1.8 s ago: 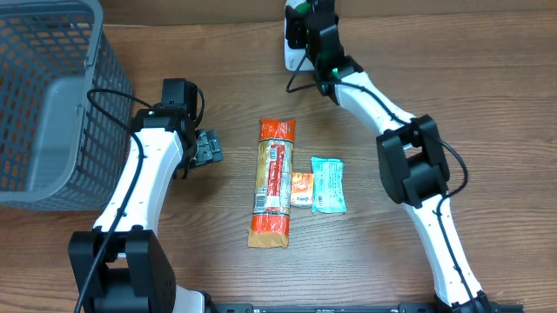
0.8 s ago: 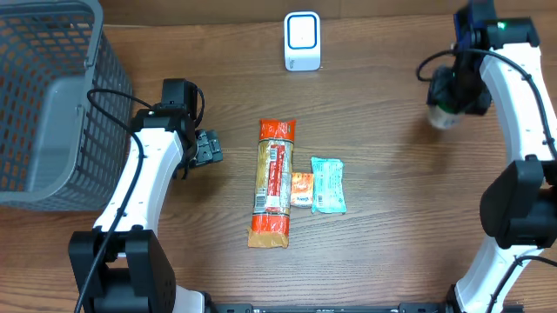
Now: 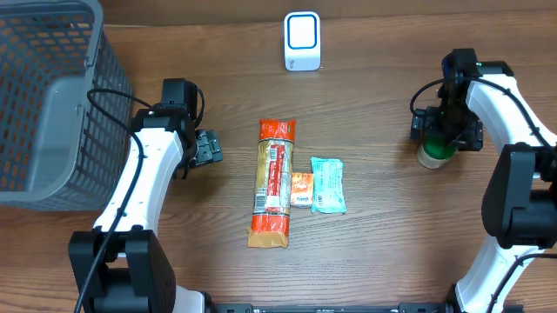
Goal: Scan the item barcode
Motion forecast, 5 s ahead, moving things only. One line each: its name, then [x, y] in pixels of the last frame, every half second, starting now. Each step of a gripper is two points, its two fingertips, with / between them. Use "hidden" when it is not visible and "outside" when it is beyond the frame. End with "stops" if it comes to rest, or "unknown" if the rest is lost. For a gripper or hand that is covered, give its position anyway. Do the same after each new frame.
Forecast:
small jar with green lid: [437, 149] [437, 149] [437, 149] [434, 148] hidden [423, 137] [423, 137] [423, 137] [428, 142] [435, 146] [439, 147]
robot's right gripper: [416, 142]/[458, 148] [431, 121]/[478, 129] [429, 145]/[466, 152] [414, 150]/[449, 161] [387, 133]/[418, 148] [381, 118]/[418, 126] [402, 122]/[446, 122] [403, 130]/[445, 128] [414, 139]/[442, 139] [425, 148]/[467, 157] [408, 130]/[452, 138]

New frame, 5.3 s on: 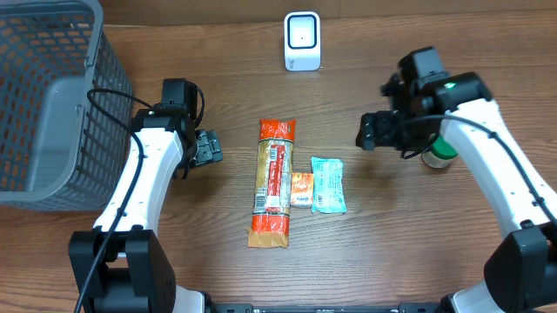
teal packet: [328, 185] [328, 185] [328, 185] [328, 185] [328, 185] [332, 185] [353, 171] [359, 168] stops
robot's right gripper: [360, 144]/[397, 144] [336, 175]/[357, 172] [339, 187]/[354, 185] [335, 180]/[346, 178] [335, 179]/[345, 177] [340, 181]/[341, 181] [371, 165]/[371, 165] [367, 148]/[378, 149] [354, 175]/[354, 175] [351, 181]/[351, 181] [365, 172]/[365, 172]

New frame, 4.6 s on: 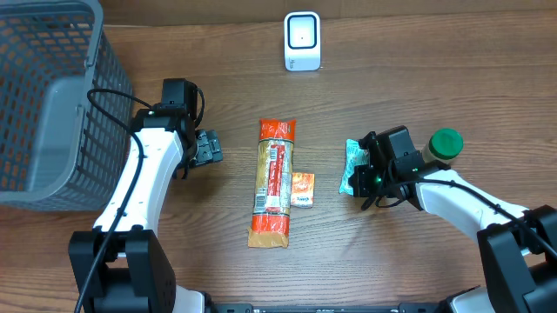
robot's right gripper: [352, 183]/[352, 183] [366, 172]/[366, 172] [365, 176]/[367, 176] [363, 178]/[374, 177] [384, 169]/[396, 170] [384, 185]/[395, 187] [386, 183]/[386, 183] [366, 181]/[366, 181] [381, 169]/[385, 170] [385, 172]/[385, 172] [387, 181]/[387, 181]

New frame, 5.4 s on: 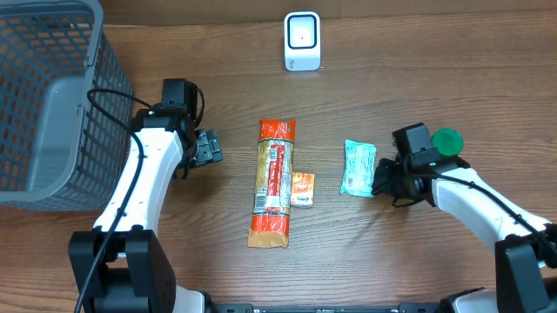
robot's left gripper: [168, 167]/[208, 155] [168, 167]/[208, 155] [167, 167]/[208, 155] [167, 167]/[208, 155] [168, 167]/[208, 155] [236, 129]/[269, 120] [319, 145]/[319, 145] [331, 159]/[331, 159] [335, 168]/[335, 168] [334, 168]/[334, 168] [340, 172]/[340, 172]
robot's right gripper: [381, 183]/[381, 183] [377, 184]/[377, 184] [368, 187]/[369, 187] [365, 187]/[373, 191] [365, 159]/[389, 171] [368, 161]/[392, 172] [369, 163]/[393, 175] [370, 168]/[389, 178] [368, 162]/[387, 172] stops

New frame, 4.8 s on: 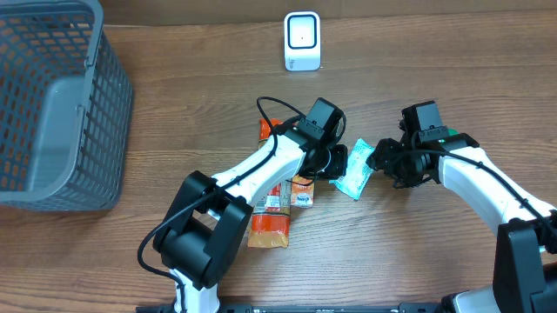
teal packet: [355, 169] [356, 168] [356, 167] [357, 165] [357, 165] [357, 165] [359, 163] [366, 155] [373, 148] [376, 96] [359, 34]
robot's left gripper: [340, 172]/[340, 172] [342, 172]/[342, 172] [341, 174]/[341, 174] [342, 173]/[342, 173] [342, 173]/[342, 173] [342, 173]/[342, 173] [329, 161]/[329, 161] [231, 124]/[231, 124] [164, 130]/[170, 127] [145, 141]/[185, 119] [145, 141]/[185, 119]
robot's right gripper: [369, 163]/[389, 173] [369, 163]/[389, 173] [370, 163]/[389, 172] [367, 163]/[384, 170] [365, 160]/[378, 165] [368, 162]/[370, 163] [370, 161]/[370, 161] [382, 141]/[382, 141] [384, 144]/[384, 144] [386, 97]/[386, 97] [376, 15]/[376, 15]

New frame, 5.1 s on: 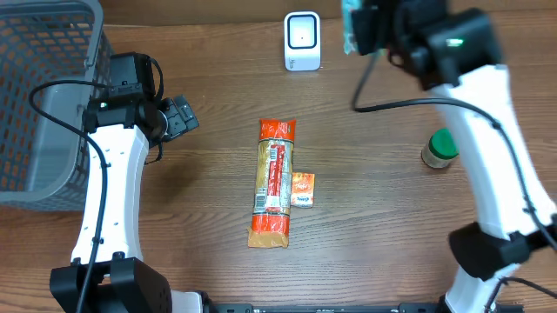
teal packet: [355, 22] [319, 10] [308, 4] [303, 10] [301, 14] [298, 21] [297, 27] [297, 24] [354, 67] [395, 123] [390, 158]
robot's right gripper: [364, 11]/[364, 11] [312, 6]/[312, 6] outside [299, 3]/[299, 2] [299, 15]/[299, 15] [298, 24]/[298, 24] [294, 34]/[294, 34] [295, 32]/[295, 32] [355, 24]/[355, 24] [403, 114]/[403, 114] [394, 149]/[400, 148]

